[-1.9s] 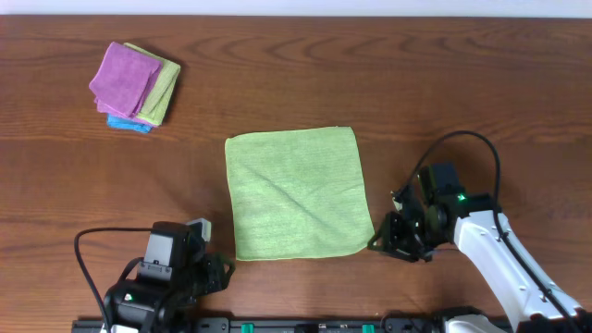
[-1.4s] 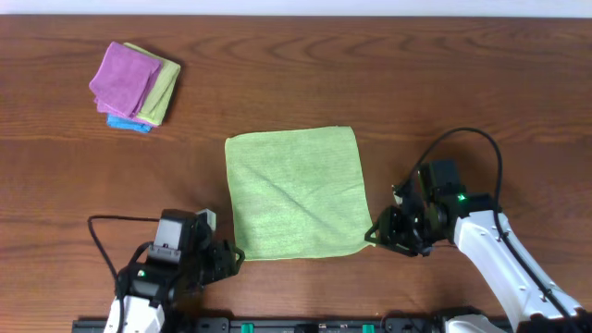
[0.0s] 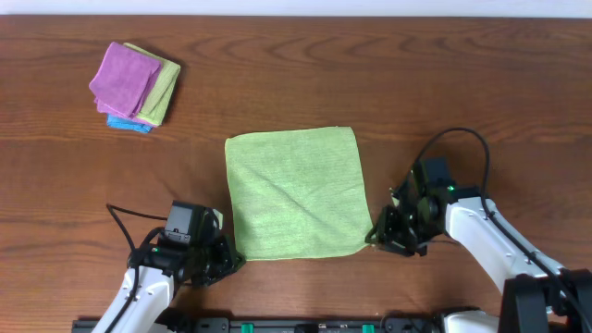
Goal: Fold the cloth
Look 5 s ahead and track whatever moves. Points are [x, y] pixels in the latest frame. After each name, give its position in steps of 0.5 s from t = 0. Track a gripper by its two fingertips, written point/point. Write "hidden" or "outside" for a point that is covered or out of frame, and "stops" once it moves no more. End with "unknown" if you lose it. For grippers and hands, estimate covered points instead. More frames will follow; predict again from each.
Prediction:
light green cloth: [298, 194] [298, 194] [298, 194] [300, 196] [306, 196] [307, 185] [306, 180] [307, 185] [310, 194] [311, 199] [311, 201]
robot's left gripper: [241, 262]/[244, 260] [242, 261]/[243, 261] [242, 261]/[243, 261] [244, 259]/[244, 259] [247, 235]/[248, 235] [242, 196]/[243, 195] [250, 168]/[250, 168] [243, 191]/[274, 183] [253, 198]/[283, 192] [279, 215]/[312, 220] [263, 206]/[302, 214]
robot's right gripper: [368, 241]/[379, 246] [373, 238]/[385, 244] [364, 239]/[372, 244] [368, 251]/[368, 251] [372, 247]/[372, 247] [368, 200]/[368, 200] [360, 167]/[360, 167] [362, 201]/[362, 201] [370, 232]/[370, 233] [359, 227]/[382, 239] [370, 230]/[370, 230]

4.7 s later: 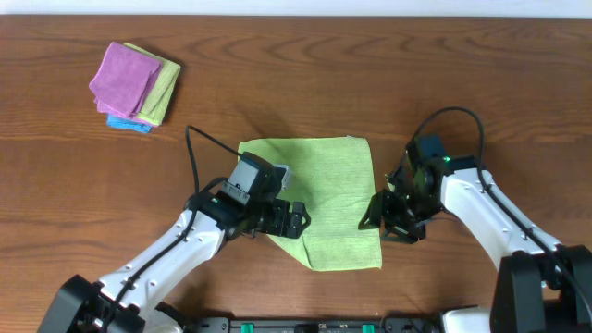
robot's left gripper: [273, 214]/[309, 221] [262, 204]/[301, 214] [273, 198]/[312, 214] [284, 204]/[303, 213] [287, 207]/[304, 215] [289, 211]/[302, 217] [290, 214]/[298, 217] [289, 218]/[289, 219] [273, 223]/[273, 223] stops
robot's right gripper: [362, 228]/[379, 237] [370, 229]/[370, 229] [370, 228]/[370, 228] [370, 228]/[370, 228] [370, 228]/[370, 228] [370, 228]/[370, 228] [371, 228]/[371, 228] [371, 227]/[372, 228] [381, 242]/[387, 244] [379, 263]/[386, 266] [369, 260]/[374, 262]

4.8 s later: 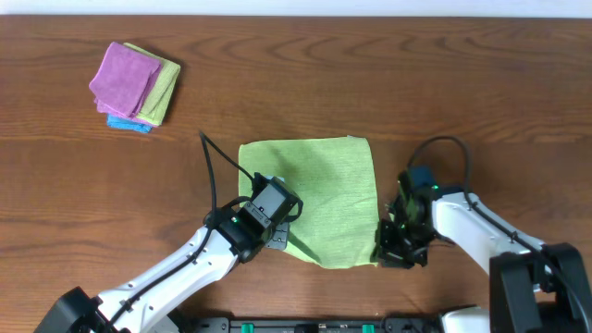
light green cloth: [310, 201] [310, 201] [309, 197] [306, 180] [303, 174] [301, 166] stops
robot's left gripper: [272, 224]/[273, 224] [272, 224]/[273, 224] [271, 220]/[272, 220] [255, 195]/[256, 195] [238, 165]/[239, 164] [241, 142]/[242, 142] [253, 123]/[253, 123] [249, 144]/[250, 144] [241, 150]/[241, 150] [238, 156]/[238, 156] [218, 158]/[257, 153]
robot's right gripper: [371, 259]/[380, 263] [370, 260]/[370, 260] [371, 244]/[371, 244] [365, 205]/[365, 205] [359, 169]/[359, 169] [353, 147]/[353, 147] [361, 139]/[361, 139] [360, 162]/[360, 162] [360, 171]/[360, 171] [360, 175]/[360, 175] [352, 172]/[366, 178]

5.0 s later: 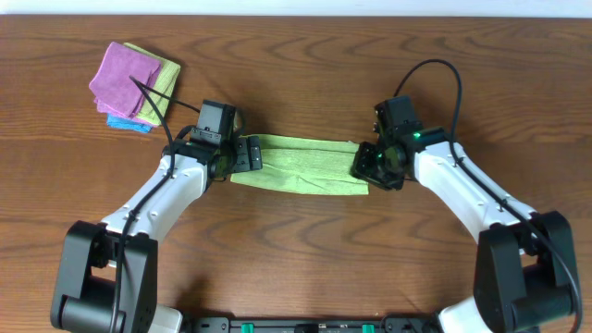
robot's left gripper: [218, 158]/[257, 153] [245, 148]/[246, 148] [236, 164]/[243, 164] [232, 135]/[251, 134] [256, 156]/[256, 155] [253, 167]/[254, 167] [253, 159]/[254, 159] [254, 143]/[255, 142] [255, 150]/[256, 149] [254, 155]/[255, 155] [254, 167]/[255, 167]
robot's right gripper: [352, 172]/[366, 178] [362, 167]/[362, 167] [361, 167]/[361, 167] [359, 168]/[359, 168] [359, 168]/[359, 168] [359, 168]/[359, 168] [358, 168]/[358, 168] [358, 168]/[358, 168] [358, 169]/[358, 169] [355, 162]/[355, 162] [345, 176]/[345, 176]

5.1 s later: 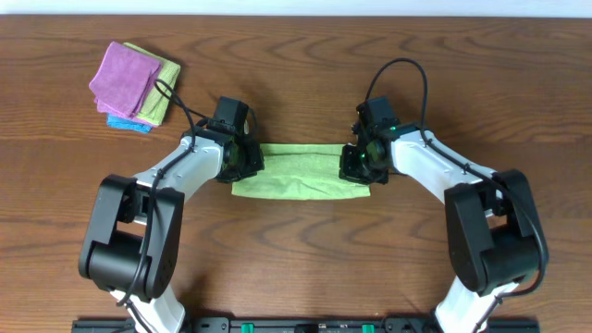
light green cloth: [302, 171] [303, 179] [303, 180] [303, 180] [302, 182] [346, 179] [366, 178] [358, 178] stops
robot's left gripper: [254, 171]/[255, 171] [256, 176]/[257, 176] [256, 176]/[257, 176] [256, 176]/[257, 175] [255, 178]/[255, 178] [215, 150]/[216, 150] [202, 173]/[203, 173] [202, 176]/[203, 176] [200, 177]/[205, 176] [200, 177]/[242, 168] [272, 179]/[308, 178]
robot's right gripper: [347, 179]/[347, 179] [340, 186]/[357, 191] [372, 159]/[401, 170] [353, 178]/[376, 190] [353, 191]/[353, 191] [413, 179]/[413, 179] [375, 165]/[375, 165] [350, 175]/[357, 174] [311, 181]/[317, 181] [361, 158]/[361, 158] [410, 174]/[410, 174]

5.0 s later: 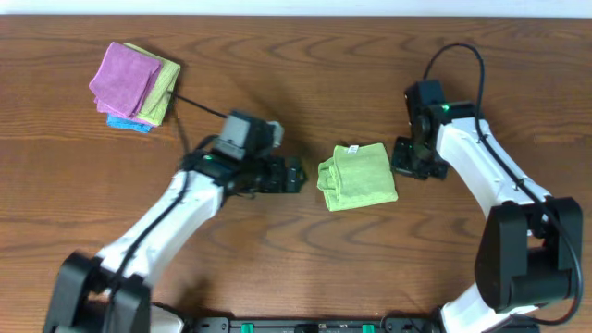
light green cloth: [358, 178] [350, 178] [343, 179] [341, 179] [340, 180] [317, 162] [208, 63] [151, 54] [117, 52] stops
robot's left gripper: [272, 179]/[308, 178] [293, 182]/[327, 177] [302, 182]/[335, 177] [297, 195]/[331, 189] [311, 192]/[337, 187] [312, 186]/[312, 186] [199, 72]/[199, 72] [123, 63]/[123, 62] [114, 43]/[115, 43] [119, 57]/[120, 56] [120, 63]/[120, 62]
robot's right gripper: [410, 174]/[410, 174] [404, 171]/[404, 171] [372, 178]/[372, 178] [370, 179]/[370, 179] [367, 179]/[367, 179] [369, 187]/[369, 187] [385, 175]/[385, 175] [385, 175]/[385, 175] [385, 183]/[385, 183] stops

